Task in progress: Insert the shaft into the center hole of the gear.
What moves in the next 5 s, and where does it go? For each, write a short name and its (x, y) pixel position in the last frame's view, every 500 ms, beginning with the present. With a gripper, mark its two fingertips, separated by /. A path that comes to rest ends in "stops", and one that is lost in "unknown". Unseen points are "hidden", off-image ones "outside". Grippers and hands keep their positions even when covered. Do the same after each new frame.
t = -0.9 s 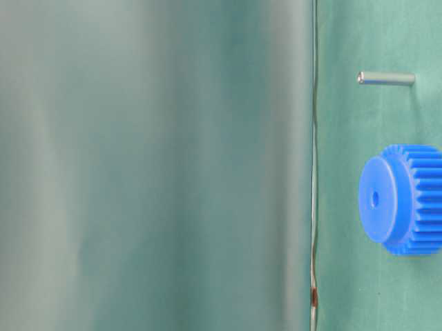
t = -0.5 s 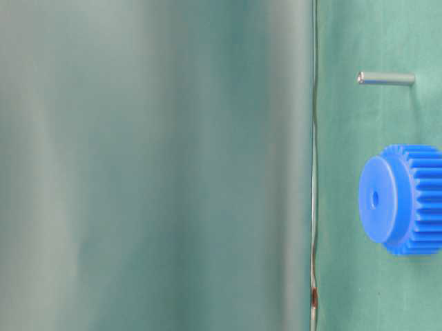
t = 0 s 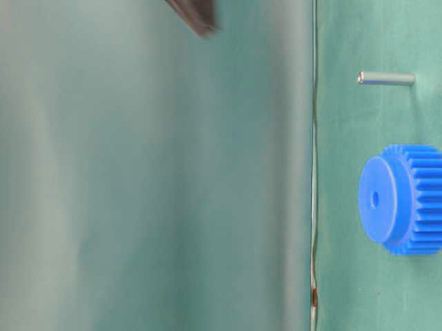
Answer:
silver metal shaft: (386, 79) (386, 79) (386, 79) (386, 79) (345, 80) (335, 125) (326, 169) (331, 197) (347, 196) (351, 197) (363, 199)
black robot gripper: (215, 30)/(205, 36) (354, 77)/(327, 79) (382, 86)/(353, 86) (378, 82)/(367, 83) (334, 82)/(324, 82) (325, 127)/(315, 127) (316, 173)/(306, 173) (322, 201)/(312, 201) (338, 202)/(328, 201) (344, 202)/(333, 201) (358, 204)/(347, 202)

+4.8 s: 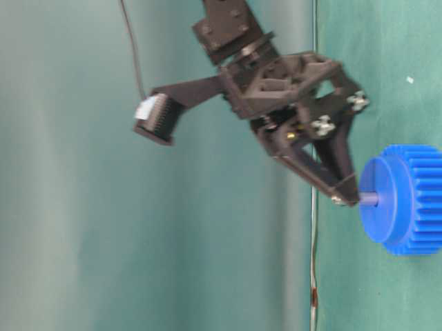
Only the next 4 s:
silver metal shaft: (360, 199) (369, 200) (377, 200) (384, 200) (391, 201) stops
black robot gripper: (354, 203)/(343, 202) (363, 204)/(352, 203) (372, 205)/(361, 203) (374, 205)/(355, 201) (374, 205)/(345, 197) (374, 201)/(344, 195) (247, 181)/(228, 176) (199, 98)/(186, 104) (151, 17)/(146, 34)

